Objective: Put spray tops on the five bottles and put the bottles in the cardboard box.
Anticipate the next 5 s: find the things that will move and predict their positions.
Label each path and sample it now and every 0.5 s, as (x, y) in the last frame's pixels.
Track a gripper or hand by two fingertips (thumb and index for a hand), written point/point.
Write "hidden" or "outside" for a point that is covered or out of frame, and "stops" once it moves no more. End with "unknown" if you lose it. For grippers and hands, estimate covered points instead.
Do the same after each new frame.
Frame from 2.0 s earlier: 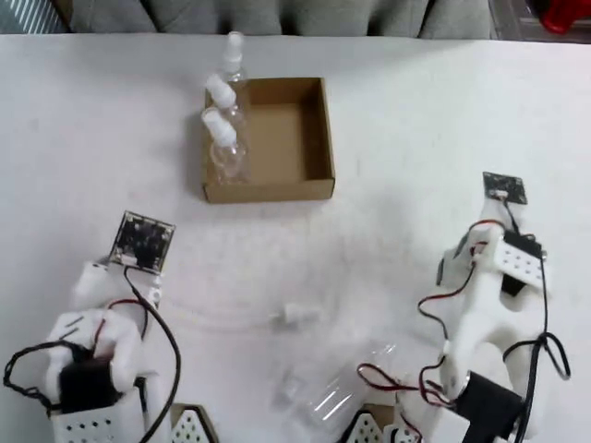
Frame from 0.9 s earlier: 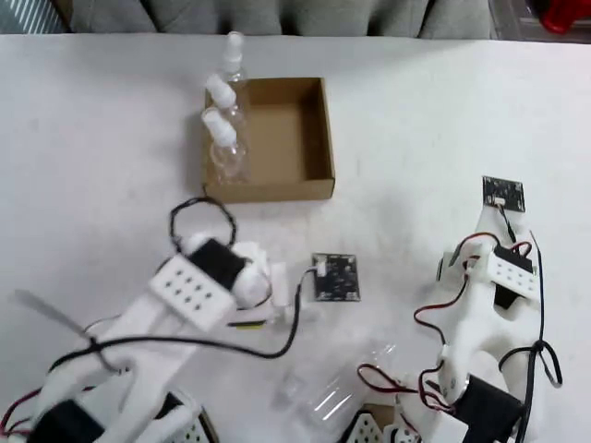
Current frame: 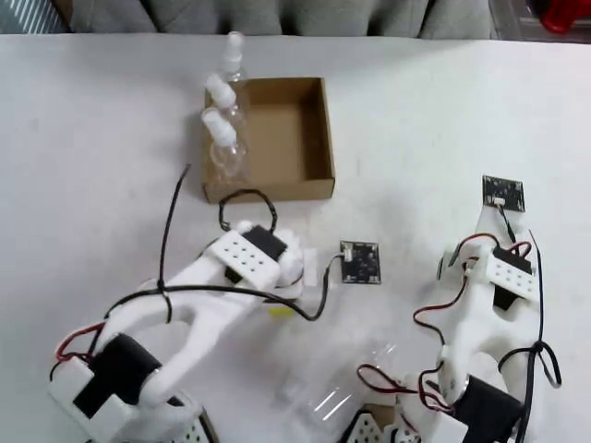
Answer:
white spray top with tube: (288, 315) (296, 307) (303, 302) (305, 302) (296, 275) (280, 224) hidden hidden hidden (145, 76) (144, 76)
clear plastic bottle: hidden hidden hidden hidden hidden (437, 193) (357, 175) (272, 193) (261, 213) (250, 232) (246, 242)
left gripper: (287, 280)/(284, 313) (292, 288)/(289, 316) (297, 294)/(295, 316) (300, 296)/(299, 312) (290, 271)/(294, 285) (254, 207)/(268, 217) (126, 166)/(137, 168) (10, 153)/(13, 146) (58, 116)/(79, 107) (105, 79)/(145, 69) (125, 65)/(172, 56)
right gripper: (452, 258)/(493, 265) (452, 258)/(493, 265) (452, 258)/(493, 265) (452, 258)/(493, 265) (445, 242)/(488, 246) (417, 196)/(465, 194) (332, 176)/(382, 161) (243, 201)/(294, 167) (233, 221)/(279, 184) (222, 241)/(265, 202) (217, 251)/(258, 211)

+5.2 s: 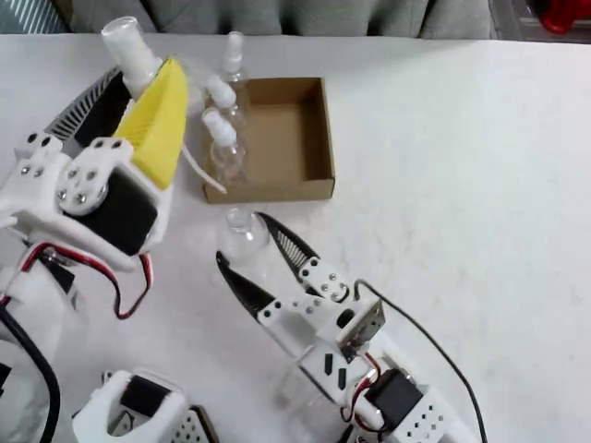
white spray top with tube: (144, 77) (175, 104) (185, 132) (199, 164) (209, 187) (215, 199) (219, 206) (221, 209) (223, 213) (222, 212) (247, 197)
clear plastic bottle: (246, 243) (240, 247) (240, 248) (241, 249) (243, 251) (245, 252) (246, 253) (247, 253) (249, 254) (249, 254) (270, 242)
left gripper: (126, 66)/(173, 57) (158, 93)/(203, 88) (168, 120)/(210, 117) (182, 154)/(221, 150) (193, 178)/(231, 175) (200, 190)/(237, 189) (204, 198)/(241, 198) (205, 202)/(254, 206) (199, 209)/(265, 221) (183, 209)/(245, 228) (119, 204)/(155, 207)
right gripper: (217, 252)/(257, 212) (211, 258)/(250, 218) (211, 259)/(250, 218) (211, 262)/(250, 219) (212, 264)/(250, 220) (214, 266)/(253, 221) (215, 267)/(254, 221) (215, 266)/(252, 221) (214, 266)/(250, 220) (214, 266)/(249, 220) (232, 241)/(275, 207)

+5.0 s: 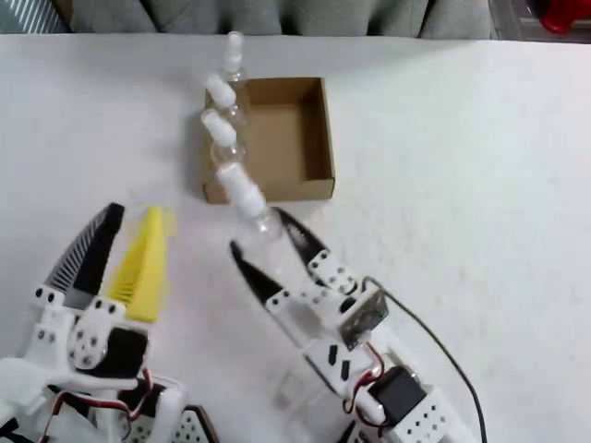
white spray top with tube: (247, 197) (307, 141) (299, 139) (291, 138) (283, 136) (294, 147) (322, 106) (331, 72) (335, 44) (329, 36) (322, 43)
clear plastic bottle: (270, 242) (312, 194) (301, 193) (290, 191) (279, 190) (277, 191) (297, 146) (307, 112) (314, 84) (312, 76) (308, 80)
left gripper: (119, 204)/(155, 207) (155, 204)/(164, 206) (192, 213)/(203, 217) (230, 223)/(241, 228) (267, 233)/(280, 239) (266, 233)/(277, 239) (205, 221)/(214, 224) (179, 224)/(187, 226) (165, 232)/(173, 233) (159, 235)/(167, 236) (159, 235)/(167, 235)
right gripper: (232, 241)/(275, 207) (282, 189)/(333, 165) (272, 187)/(324, 165) (261, 186)/(314, 164) (251, 184)/(304, 163) (253, 185)/(308, 165) (277, 135)/(333, 120) (289, 101)/(339, 90) (298, 73)/(340, 67) (296, 67)/(334, 62) (293, 76)/(330, 69)
human hand: outside outside outside outside outside outside outside outside (364, 393)/(325, 420) (352, 379)/(315, 401) (346, 373)/(310, 395)

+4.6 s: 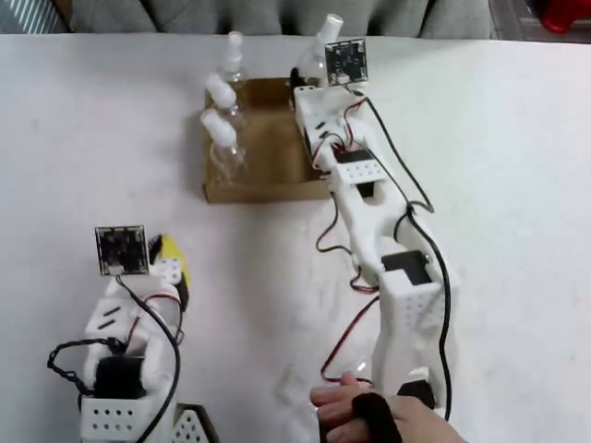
white spray top with tube: (326, 38) (321, 44) (316, 54) (313, 54) (310, 51) (310, 50) (310, 50) (311, 48) stops
clear plastic bottle: (310, 77) (308, 81) (306, 89) (306, 90) (304, 89) (304, 89) (304, 89) (305, 88) (307, 88) stops
right gripper: (295, 68)/(332, 64) (292, 78)/(329, 71) (290, 87)/(326, 79) (288, 89)/(324, 81) (287, 90)/(323, 80) (286, 90)/(323, 80) (286, 91)/(323, 80) (286, 95)/(328, 83) (287, 101)/(336, 87) (288, 103)/(362, 90) (289, 103)/(369, 94)
human hand: (348, 374)/(312, 394) (345, 373)/(309, 395) (344, 374)/(309, 397) (336, 388)/(305, 411) (331, 390)/(302, 406) (326, 386)/(299, 393) (321, 382)/(297, 380) (313, 381)/(296, 390) (305, 381)/(296, 417) (309, 384)/(293, 426) (316, 387)/(290, 429)

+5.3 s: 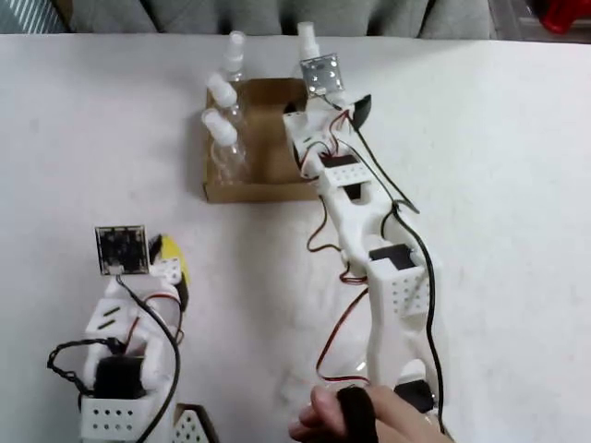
white spray top with tube: (308, 42) (308, 42) (303, 42) (292, 41) (237, 71) stops
clear plastic bottle: (312, 87) (312, 87) (309, 87) (303, 86) (281, 116) stops
right gripper: (290, 103)/(370, 94) (290, 103)/(370, 94) (291, 103)/(371, 94) (293, 102)/(374, 93) (293, 102)/(374, 93) (311, 92)/(393, 85) (329, 119)/(401, 116) (331, 133)/(386, 129) (320, 139)/(368, 132) (322, 141)/(355, 136) (322, 147)/(337, 143)
human hand: (316, 389)/(291, 429) (316, 389)/(291, 431) (318, 394)/(292, 435) (320, 401)/(293, 440) (326, 402)/(300, 439) (380, 423)/(361, 438) outside outside outside outside outside

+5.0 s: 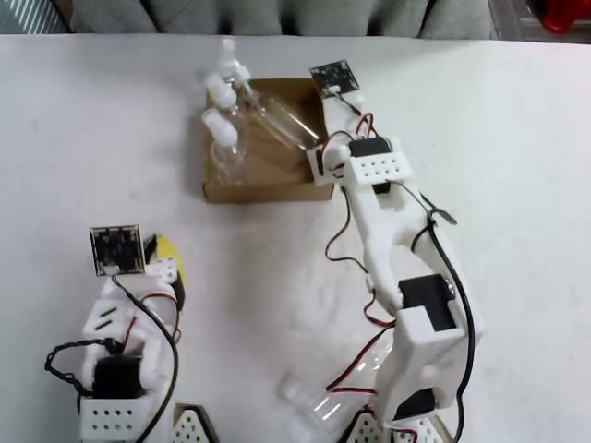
white spray top with tube: (238, 73) (241, 75) (247, 80) (263, 91) (277, 111) (281, 121) stops
clear plastic bottle: (284, 120) (286, 123) (293, 129) (308, 142) (323, 163) (330, 171) stops
brown cardboard box: (269, 140) (270, 142) (278, 147) (292, 158) (305, 178) (313, 186) stops
clear bottle with spray top: (226, 150) (225, 151) (234, 157) (250, 168) (265, 190) (275, 201) stops
clear bottle with spray top: (228, 114) (228, 116) (235, 122) (252, 132) (267, 154) (274, 165) stops
clear bottle with spray top: (230, 82) (232, 84) (240, 90) (257, 100) (269, 119) (275, 130) stops
left gripper: (153, 234)/(161, 235) (151, 234)/(158, 235) (150, 234)/(157, 235) (150, 234)/(156, 235) (150, 234)/(156, 235) (150, 234)/(156, 235) (150, 234)/(156, 235) (149, 231)/(162, 230) (149, 227)/(169, 224) (149, 225)/(173, 219) (150, 224)/(174, 218)
right gripper: (322, 147)/(337, 143) (325, 149)/(336, 146) (333, 155)/(343, 152) (347, 168)/(357, 165) (362, 189)/(372, 187) (372, 199)/(382, 196) (383, 190)/(411, 181) (369, 191)/(397, 171) (348, 196)/(371, 165) (334, 196)/(352, 158) (327, 190)/(346, 156)

